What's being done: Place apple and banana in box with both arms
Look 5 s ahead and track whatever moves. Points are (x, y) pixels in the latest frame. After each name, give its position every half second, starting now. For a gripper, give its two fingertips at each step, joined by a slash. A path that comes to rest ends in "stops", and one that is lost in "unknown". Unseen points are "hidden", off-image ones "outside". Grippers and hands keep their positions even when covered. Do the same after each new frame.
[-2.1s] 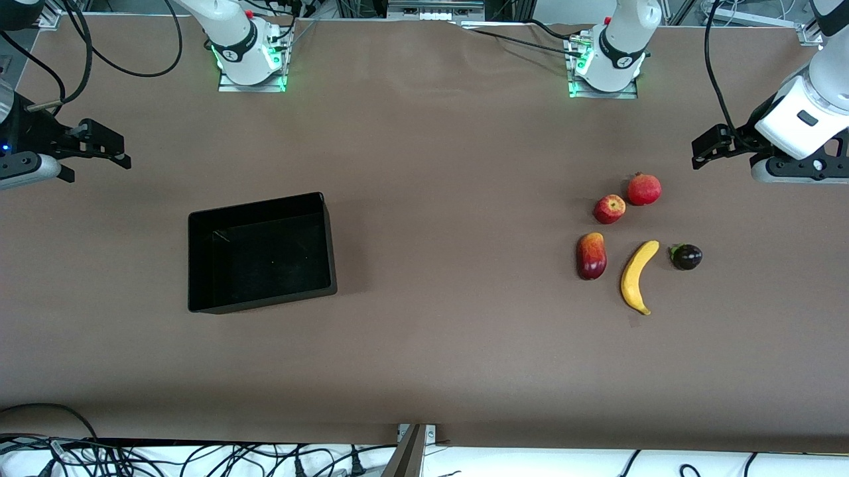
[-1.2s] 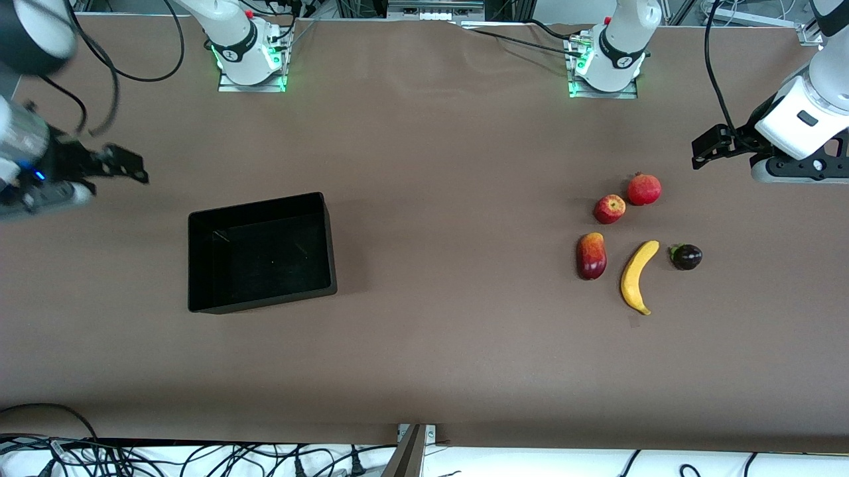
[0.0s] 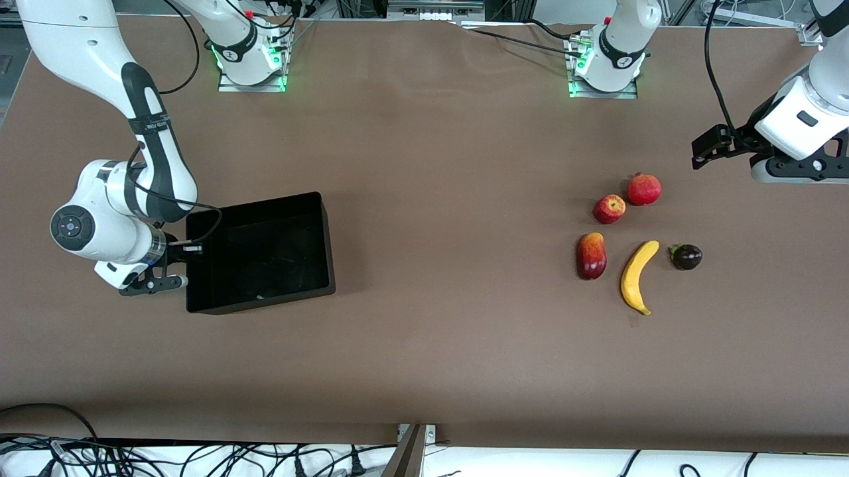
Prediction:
black box: (260, 253) (274, 257) (349, 252) (426, 245) (462, 242) (495, 240) stops
robot's left gripper: (695, 165)/(748, 166) (695, 165)/(748, 166) (695, 165)/(748, 166) (695, 165)/(748, 166) (681, 173)/(731, 174) (647, 207)/(692, 209) (620, 223)/(658, 225) (602, 212)/(637, 215) (595, 210)/(629, 214) (591, 208)/(621, 211) (586, 208)/(613, 213)
robot's right gripper: (187, 259)/(199, 257) (193, 265)/(194, 264) (276, 254)/(278, 254) (388, 237)/(390, 237) (429, 230)/(430, 230) (424, 233)/(436, 232) (355, 237)/(399, 239) (212, 171)/(262, 170) (116, 139)/(166, 136) (88, 141)/(139, 136) (88, 156)/(140, 151)

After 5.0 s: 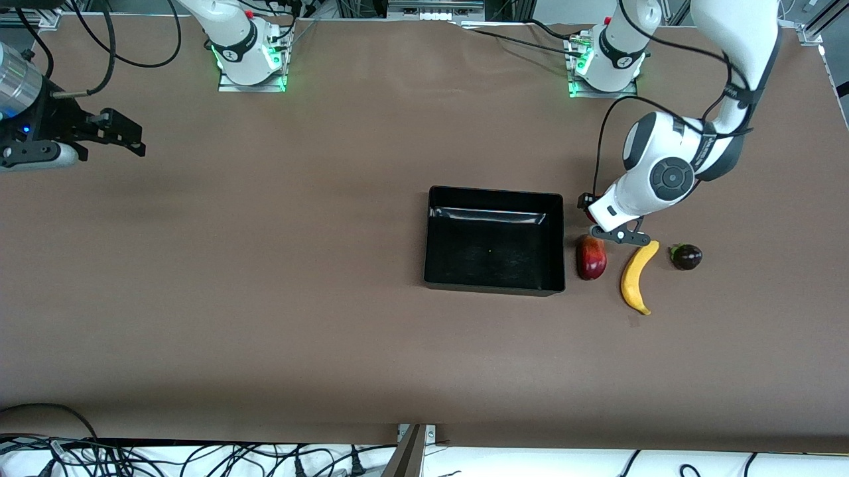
yellow banana: (637, 277) (637, 277) (637, 277) (637, 277) (637, 277) (637, 277) (637, 277) (637, 276) (612, 270) (572, 261) (536, 255)
robot's left gripper: (586, 208)/(613, 213) (560, 217)/(590, 224) (509, 222)/(536, 227) (506, 217)/(532, 222) (505, 220)/(535, 226) (541, 224)/(581, 227) (631, 247)/(667, 260) (623, 256)/(644, 268) (632, 258)/(643, 265) (602, 246)/(615, 254) (490, 231)/(503, 237)

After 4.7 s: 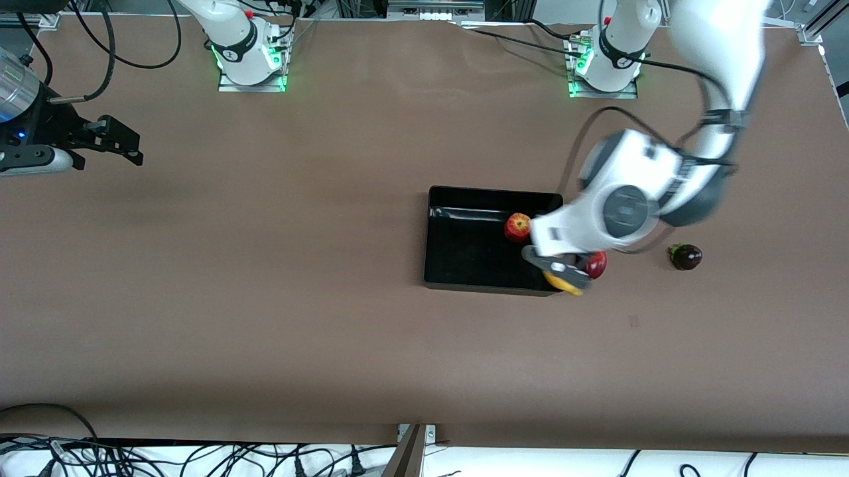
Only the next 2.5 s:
yellow banana: (557, 257) (523, 253) (489, 249) (463, 246) stops
robot's left gripper: (552, 235)/(565, 242) (463, 230)/(475, 234) (458, 231)/(471, 235) (455, 232)/(481, 239) (540, 228)/(585, 231) (658, 206)/(707, 209)

